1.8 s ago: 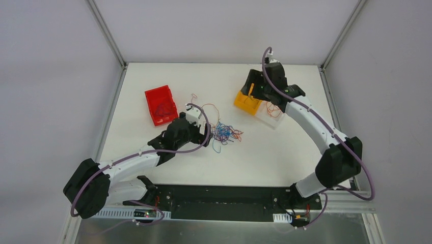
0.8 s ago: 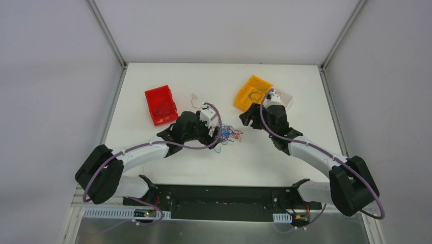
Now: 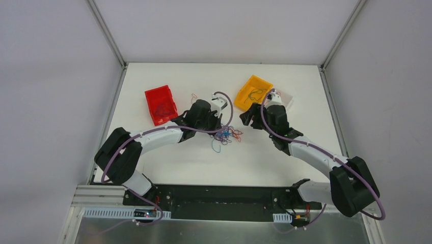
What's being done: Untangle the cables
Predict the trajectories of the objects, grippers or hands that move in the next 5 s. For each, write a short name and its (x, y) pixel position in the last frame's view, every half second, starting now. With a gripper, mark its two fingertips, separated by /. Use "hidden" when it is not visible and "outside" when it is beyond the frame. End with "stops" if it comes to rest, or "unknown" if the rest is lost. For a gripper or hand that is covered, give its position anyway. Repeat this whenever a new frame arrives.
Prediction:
blue cable: (221, 135) (220, 129) (224, 124) (233, 121) (221, 111) (172, 118) (186, 118) (221, 118) (222, 112) (221, 105) (235, 119)
blue cable: (221, 135) (220, 128) (224, 123) (233, 119) (217, 105) (174, 113) (190, 113) (219, 112) (221, 104) (213, 95) (200, 112)
long orange cable: (208, 113) (209, 115) (211, 121) (214, 120) (213, 121) (217, 117) stops
tangle of purple and orange cables: (227, 135) (223, 135) (223, 137) (230, 142) (233, 145) (247, 144) stops
robot's left gripper: (222, 128)/(222, 128) (222, 120)/(222, 120) (229, 110)/(229, 110) (239, 105)/(239, 105) (209, 81)/(209, 81) (192, 82)/(192, 82) (205, 90)/(205, 90) (216, 93)/(216, 94) (222, 85)/(222, 85) (203, 76)/(203, 76) (153, 88)/(153, 88)
robot's right gripper: (241, 115)/(252, 117) (237, 117)/(247, 118) (226, 127)/(233, 123) (223, 129)/(230, 124) (236, 131)/(238, 131) (254, 134)/(261, 138) (244, 125)/(257, 127) (228, 122)/(239, 118) (225, 114)/(226, 113) (243, 115)/(243, 115) (275, 125)/(275, 125)

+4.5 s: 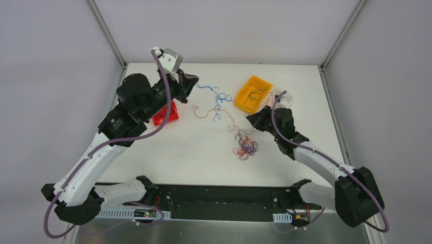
blue cable: (221, 104) (236, 120) (232, 125) (219, 130) (211, 134) (205, 137) (205, 137) (205, 137) (205, 137) (205, 138) (208, 134)
blue cable: (213, 94) (199, 113) (200, 121) (197, 125) (195, 129) (193, 132) (192, 133) stops
robot's left gripper: (198, 76)/(198, 76) (150, 89)/(151, 89) (152, 96)/(153, 96) (172, 100)/(172, 100) (167, 102)/(168, 102) (169, 108)/(169, 108) (173, 113)/(173, 114) (168, 113)/(168, 113) (164, 113)/(165, 113) stops
robot's right gripper: (248, 116)/(248, 116) (276, 125)/(276, 125) (271, 122)/(271, 122) (238, 124)/(239, 124) (224, 135)/(225, 135) (218, 137)/(231, 134) (204, 138)/(218, 133) (202, 145)/(217, 139) (199, 138)/(214, 132) (206, 140)/(217, 134) (213, 134)/(213, 134)

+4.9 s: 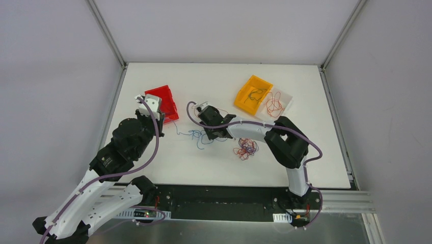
blue cable: (205, 138) (226, 109) (237, 101) (247, 93) (253, 87) (249, 86) (250, 91) (250, 93) stops
blue cable: (190, 133) (187, 111) (180, 117) (173, 124) (169, 133) (170, 133) (171, 133) (181, 136) (192, 140) (192, 145) (192, 146)
robot's left gripper: (163, 112)/(163, 112) (146, 110)/(147, 110) (134, 109)/(134, 109) (147, 109)/(147, 109) (154, 110)/(155, 110) (157, 111)/(157, 111) (162, 111)/(163, 111) (182, 116)/(183, 116) (191, 124)/(191, 124) (177, 130)/(196, 131) (177, 141)/(195, 141)
robot's right gripper: (211, 134)/(211, 134) (239, 107)/(239, 107) (271, 85)/(271, 85) (261, 80)/(261, 80) (263, 85)/(263, 85) (255, 83)/(255, 83) (256, 92)/(257, 92) (256, 78)/(268, 83) (248, 112)/(263, 116) (242, 114)/(257, 117) (241, 114)/(255, 117)

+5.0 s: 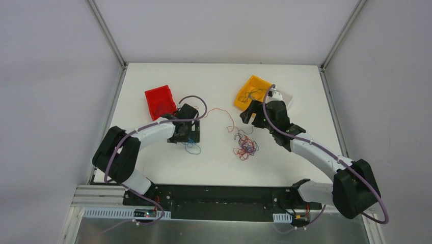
blue cable: (192, 146) (197, 148) (209, 131) (233, 106) (249, 96) (252, 96) (251, 98) stops
robot's left gripper: (177, 141)/(195, 141) (187, 140)/(187, 140) (199, 113)/(199, 113) (225, 80)/(225, 80) (246, 77)/(246, 77) (257, 76)/(257, 76) (251, 87)/(251, 87) (256, 96)/(257, 97) (245, 85)/(256, 92) (210, 104)/(228, 113) (218, 129)/(232, 134)
robot's right gripper: (241, 114)/(255, 117) (242, 114)/(256, 117) (245, 113)/(259, 117) (255, 111)/(270, 116) (273, 109)/(286, 116) (274, 108)/(287, 116) (274, 108)/(288, 116) (274, 109)/(287, 116) (273, 109)/(287, 117) (258, 119)/(273, 125) (250, 141)/(258, 144)

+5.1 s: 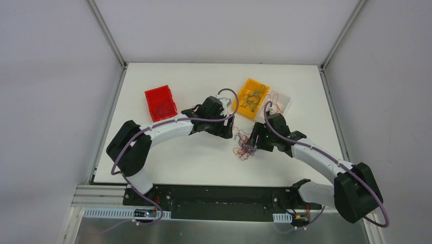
long orange cable: (217, 117) (218, 119) (219, 121) (201, 113) (192, 107) (207, 109) (217, 109) (228, 108) (259, 102) (276, 102) (275, 106)
robot's left gripper: (219, 131)/(232, 135) (230, 130)/(230, 130) (223, 128)/(223, 128) (189, 100)/(189, 100) (181, 95)/(181, 95) (199, 89)/(199, 89) (214, 88)/(214, 88) (216, 85)/(217, 85) (252, 88)/(252, 88) (267, 91)/(268, 91) (269, 99)/(274, 101)
robot's right gripper: (247, 143)/(257, 146) (247, 139)/(259, 142) (237, 143)/(253, 145) (248, 141)/(264, 144) (249, 136)/(266, 139) (237, 122)/(252, 122) (221, 125)/(230, 119) (231, 109)/(231, 109) (276, 93)/(276, 93) (287, 99)/(287, 99) (283, 99)/(283, 99)

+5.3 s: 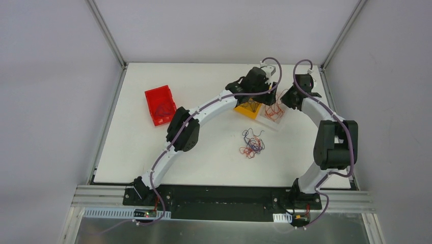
robot's left gripper: (264, 97)/(275, 101) (252, 81)/(267, 86) (229, 87)/(245, 93) (192, 102)/(210, 106) (181, 103)/(200, 107) (180, 104)/(199, 108) (183, 112)/(201, 117) (189, 116)/(206, 122) (200, 128)/(217, 133) (219, 138)/(234, 143) (233, 144)/(244, 148)
robot's right gripper: (284, 101)/(284, 101) (281, 103)/(285, 105) (282, 91)/(292, 97) (271, 95)/(280, 101) (273, 97)/(275, 98) (280, 104)/(280, 104) (279, 111)/(279, 111) (279, 97)/(285, 101) (259, 112)/(272, 118) (253, 137)/(263, 141) (254, 137)/(264, 141)

